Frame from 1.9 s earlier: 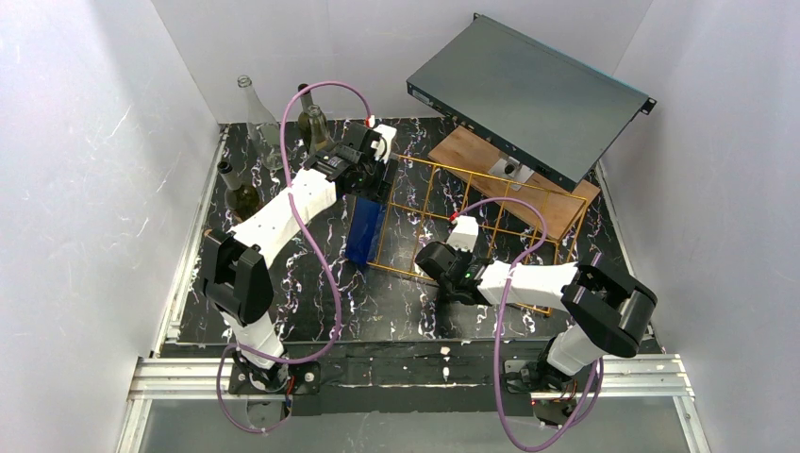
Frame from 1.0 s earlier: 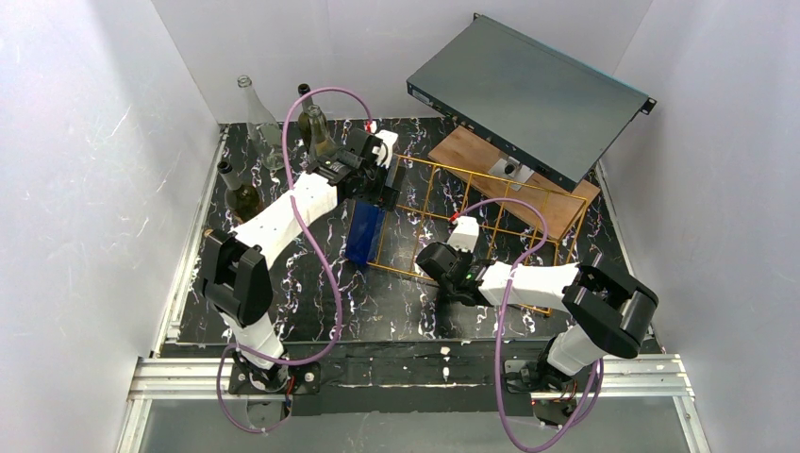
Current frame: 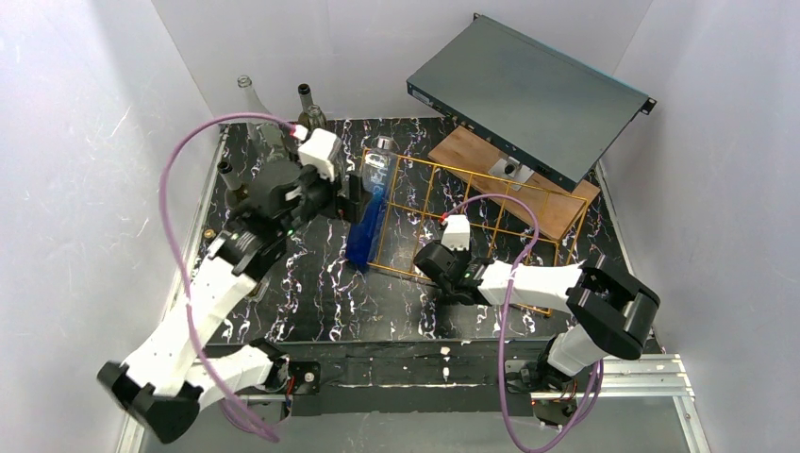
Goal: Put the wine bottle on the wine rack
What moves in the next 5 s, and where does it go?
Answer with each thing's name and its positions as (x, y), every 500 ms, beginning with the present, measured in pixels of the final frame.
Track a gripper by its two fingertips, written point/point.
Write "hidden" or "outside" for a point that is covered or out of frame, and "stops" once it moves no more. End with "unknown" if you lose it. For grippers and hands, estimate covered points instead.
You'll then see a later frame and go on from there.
square clear liquor bottle: (239, 269) (239, 269) (239, 269) (239, 269) (239, 269) (239, 269) (239, 269) (239, 269) (252, 267) (287, 265) (341, 271)
left gripper: (328, 210)/(358, 219) (236, 222)/(285, 238) (213, 254)/(254, 282) (197, 235)/(271, 236) (186, 230)/(273, 220) (190, 229)/(269, 218) (195, 230)/(266, 221) (203, 232)/(264, 227) (226, 234)/(266, 231) (264, 237)/(280, 232) (314, 253)/(329, 240)

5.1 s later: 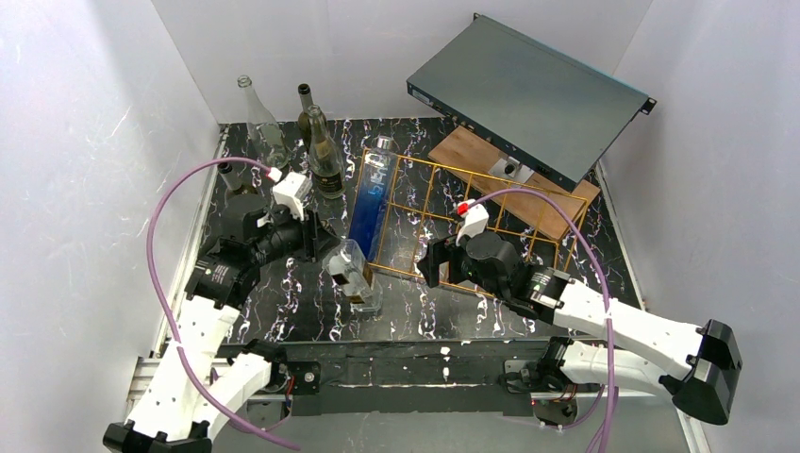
square clear liquor bottle: (349, 272) (378, 292) (383, 289) (385, 292) (385, 294) (385, 295) (385, 295) (385, 295) (386, 293) (390, 287) (397, 272)
left gripper: (321, 255)/(336, 241) (357, 266)/(375, 255) (372, 271)/(390, 259) (370, 280)/(391, 267) (359, 284)/(386, 268) (337, 280)/(373, 259) (287, 202)/(349, 209) (261, 173)/(336, 194) (245, 186)/(323, 202) (235, 193)/(316, 207) (235, 192)/(316, 206)
right gripper: (420, 263)/(431, 285) (416, 265)/(428, 288) (403, 282)/(425, 302) (395, 301)/(421, 324) (391, 309)/(418, 332) (392, 308)/(417, 332) (387, 305)/(413, 329) (382, 303)/(407, 326) (380, 299)/(404, 321) (381, 290)/(403, 311) (384, 270)/(403, 290)

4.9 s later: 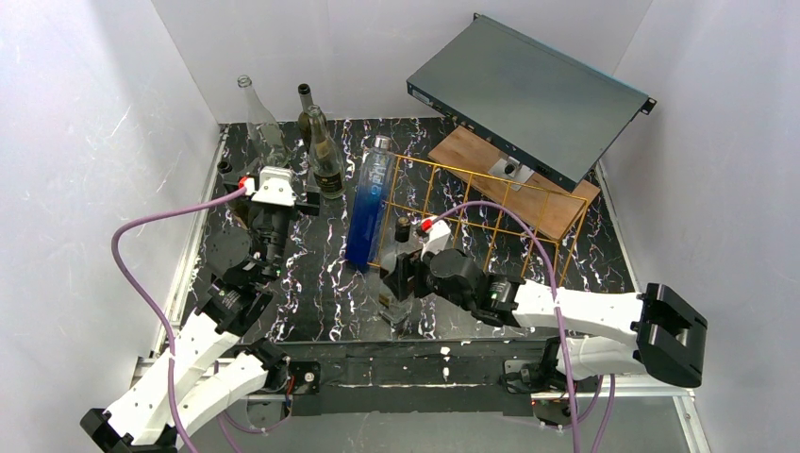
square clear liquor bottle: (396, 279) (399, 252) (399, 232) (399, 224) stops
right gripper: (384, 278)/(402, 299) (386, 247)/(406, 266) (384, 224)/(407, 241) (380, 217)/(407, 232) (382, 215)/(409, 228) stops

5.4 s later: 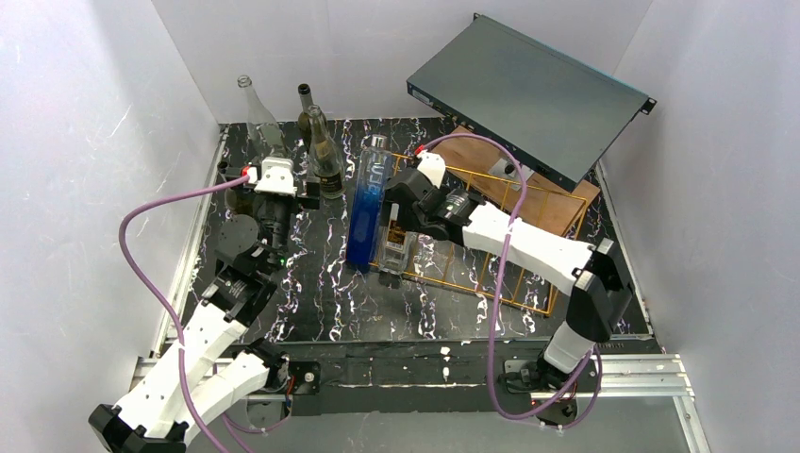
dark brown wine bottle: (248, 208) (248, 208) (248, 208) (248, 208) (248, 208) (248, 208) (248, 208) (246, 211) (250, 221) (278, 237) (326, 254)
left gripper: (230, 181)/(316, 200) (236, 182)/(320, 200) (242, 183)/(324, 200) (237, 184)/(318, 199) (206, 179)/(283, 186) (192, 173)/(262, 168) (190, 168)/(248, 159) (205, 169)/(243, 163) (222, 179)/(245, 175) (248, 202)/(266, 195) (293, 226)/(310, 217)
right gripper: (385, 210)/(409, 229) (393, 226)/(416, 246) (403, 245)/(424, 265) (412, 261)/(432, 281) (414, 263)/(437, 283) (417, 264)/(440, 285) (419, 264)/(442, 285) (420, 262)/(444, 284) (423, 260)/(445, 282) (433, 254)/(451, 276) (449, 243)/(462, 267)

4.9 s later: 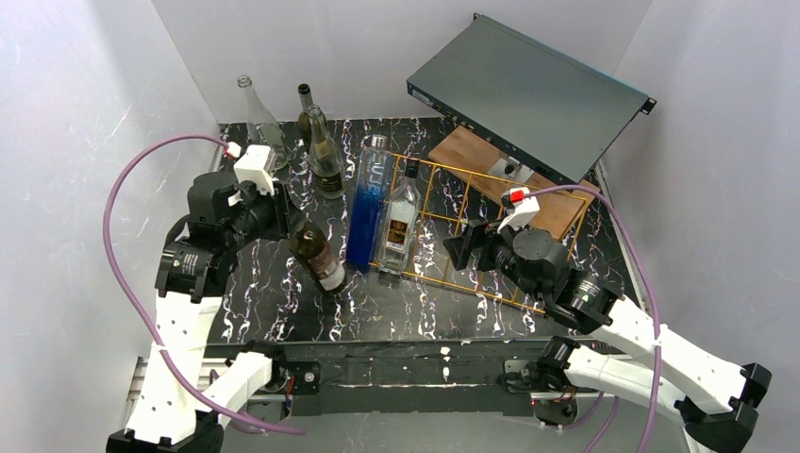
dark brown wine bottle: (311, 249) (364, 266) (389, 260) (408, 252) (420, 245) (427, 239) (432, 235) (435, 234) stops
left gripper: (278, 224)/(294, 214) (336, 231)/(353, 224) (369, 218)/(386, 213) (395, 204)/(412, 203) (413, 194)/(430, 196) (422, 190)/(439, 193) (429, 187)/(445, 189) (433, 185)/(449, 188) (438, 183)/(454, 185) (439, 184)/(457, 188) (436, 195)/(460, 203)
right gripper: (446, 244)/(460, 268) (457, 242)/(466, 265) (473, 237)/(479, 259) (485, 232)/(492, 251) stops

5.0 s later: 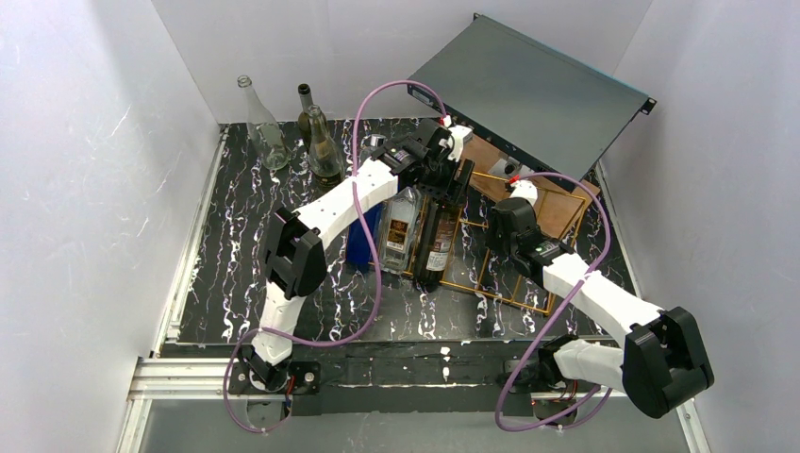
clear wine bottle with dark label: (325, 159) (325, 159) (325, 159) (325, 159) (325, 159) (325, 159) (325, 159) (325, 159) (325, 159) (318, 172) (310, 184)
left gripper: (436, 195)/(460, 203) (427, 194)/(455, 202) (398, 178)/(432, 189) (307, 192)/(345, 201) (266, 183)/(318, 188) (279, 144)/(323, 144) (293, 133)/(329, 131) (305, 133)/(329, 133) (310, 134)/(326, 134) (304, 146)/(320, 146) (297, 158)/(314, 158)
right gripper: (489, 231)/(496, 249) (489, 231)/(496, 249) (488, 231)/(496, 249) (486, 228)/(497, 247) (484, 217)/(502, 236) (488, 206)/(511, 227) (490, 194)/(518, 216) (492, 200)/(519, 223) (490, 201)/(515, 224) stops

